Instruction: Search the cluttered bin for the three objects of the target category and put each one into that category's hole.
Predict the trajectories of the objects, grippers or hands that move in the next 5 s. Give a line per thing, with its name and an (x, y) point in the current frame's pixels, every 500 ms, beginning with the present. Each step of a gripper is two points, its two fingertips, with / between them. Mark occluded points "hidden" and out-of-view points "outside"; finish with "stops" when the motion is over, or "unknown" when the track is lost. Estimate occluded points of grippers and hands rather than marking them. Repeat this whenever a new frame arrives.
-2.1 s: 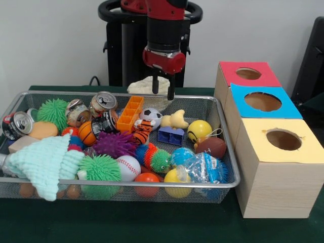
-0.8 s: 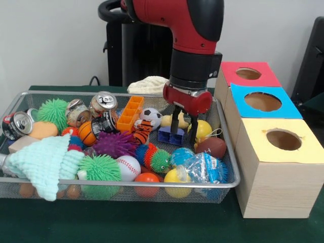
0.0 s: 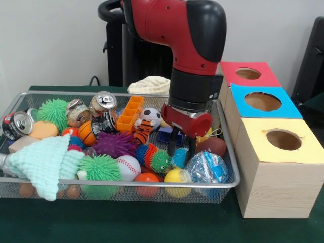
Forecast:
crushed plastic bottle: (205, 169) (212, 168) (212, 169) (211, 170) (212, 171) (211, 172) (210, 172) (209, 172) (207, 171) stops
gripper: (182, 162)/(169, 154) (190, 174)/(177, 165) (188, 180)/(176, 170) (186, 181)/(173, 171) (188, 182)/(175, 171) (189, 181)/(176, 170) (188, 181)/(175, 170) (186, 180)/(174, 169) (186, 179)/(173, 169) (187, 178)/(174, 168) (188, 177)/(175, 168)

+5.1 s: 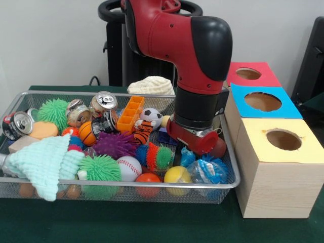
crushed plastic bottle: (206, 174) (201, 180) (180, 182) (182, 185) stops
globe ball: (186, 158) (186, 157) (182, 148) (183, 144) (184, 140) (185, 133) (183, 129) (180, 138) stops
yellow tennis ball: (178, 181) (177, 179) (168, 166) (164, 162) (163, 161) (161, 160) (162, 161) stops
orange building block: (130, 114) (130, 114) (130, 114) (129, 114) (127, 114) (127, 114) (127, 114) (127, 114) (119, 115) (111, 120) (97, 126)
plush tiger: (143, 132) (143, 132) (142, 131) (142, 131) (142, 130) (142, 130) (142, 130) (142, 131) (135, 133) (129, 133) (124, 132)
multicolored spiky caterpillar: (154, 156) (154, 156) (151, 150) (151, 147) (152, 145) (152, 144) (155, 146) (151, 145) (148, 147) (149, 146) (152, 145)
gripper: (189, 177)/(175, 168) (188, 175)/(175, 166) (179, 166)/(167, 157) (177, 158)/(165, 149) (178, 155)/(166, 146) (177, 146)/(165, 138) (175, 139)/(162, 131) (156, 133)/(144, 124) (139, 134)/(127, 125) (130, 137)/(117, 128) (117, 134)/(104, 125)

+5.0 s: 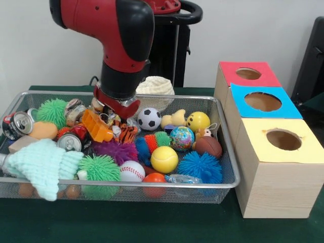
mint green cloth: (44, 165) (44, 165) (44, 165) (44, 165) (44, 165) (44, 165) (44, 165) (46, 165) (50, 165) stops
orange building block: (97, 126) (90, 129) (92, 129) (106, 123) (118, 121) stops
plush tiger: (124, 132) (127, 135) (143, 148) (148, 153) stops
gripper: (117, 134)/(104, 125) (105, 122)/(92, 113) (81, 117)/(68, 106) (55, 116)/(41, 105) (47, 127)/(33, 116) (45, 142)/(30, 130) (43, 159)/(28, 148) (53, 169)/(37, 158) (59, 171)/(44, 160) (61, 169)/(46, 159) (62, 171)/(47, 160)

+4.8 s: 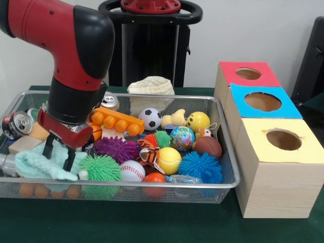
mint green cloth: (50, 165) (52, 167) (52, 168) (52, 169) (53, 169) (55, 169) (61, 170) (73, 169) (78, 169) (79, 169) (84, 169)
crushed plastic bottle: (183, 185) (183, 185) (183, 185) (183, 185) (183, 185) (184, 185) (188, 185) (197, 185) (200, 185) (200, 185) (203, 185)
yellow tennis ball: (168, 161) (168, 161) (168, 161) (168, 161) (168, 161) (168, 161) (170, 159) (175, 157) (179, 155) stops
plush tiger: (148, 153) (148, 153) (148, 153) (148, 153) (148, 153) (149, 153) (150, 152) (155, 149) (158, 147) (160, 147) (162, 146)
green spiky ball: (100, 177) (100, 177) (100, 177) (100, 177) (100, 177) (102, 177) (108, 177) (119, 177) (123, 178) (125, 178) (129, 178)
white baseball: (132, 174) (132, 174) (132, 174) (132, 174) (132, 174) (132, 174) (136, 173) (145, 171) (149, 170) (150, 170) (154, 169)
gripper: (60, 169)/(45, 159) (63, 173)/(48, 163) (62, 181)/(48, 171) (62, 182)/(48, 172) (62, 182)/(48, 172) (63, 182)/(50, 172) (71, 182)/(59, 172) (82, 183)/(71, 172) (88, 183)/(78, 173) (88, 183)/(79, 173) (90, 183)/(82, 172)

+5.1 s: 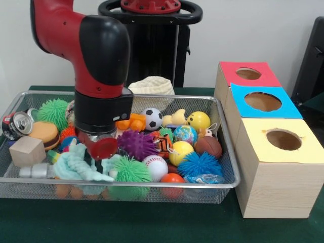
mint green cloth: (85, 169) (101, 166) (107, 163) stops
green spiky ball: (130, 178) (136, 178) stops
gripper: (99, 183)/(90, 172) (131, 177)/(119, 167) (143, 156)/(131, 146) (136, 135)/(125, 125) (135, 127)/(124, 118) (134, 130)/(123, 121) (133, 140)/(121, 130) (122, 141)/(111, 131) (98, 142)/(87, 132) (86, 159)/(76, 148) (84, 163)/(74, 151)

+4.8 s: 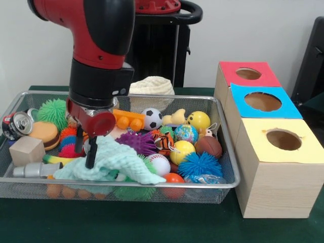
mint green cloth: (107, 164) (105, 163) (102, 162) (98, 162) stops
gripper: (85, 163)/(76, 151) (84, 159)/(74, 148) (74, 148)/(65, 137) (53, 136)/(44, 125) (45, 124)/(37, 113) (56, 117)/(48, 107) (61, 119)/(53, 109) (57, 124)/(49, 115) (55, 129)/(46, 119) (50, 133)/(40, 124) (40, 131)/(39, 130)

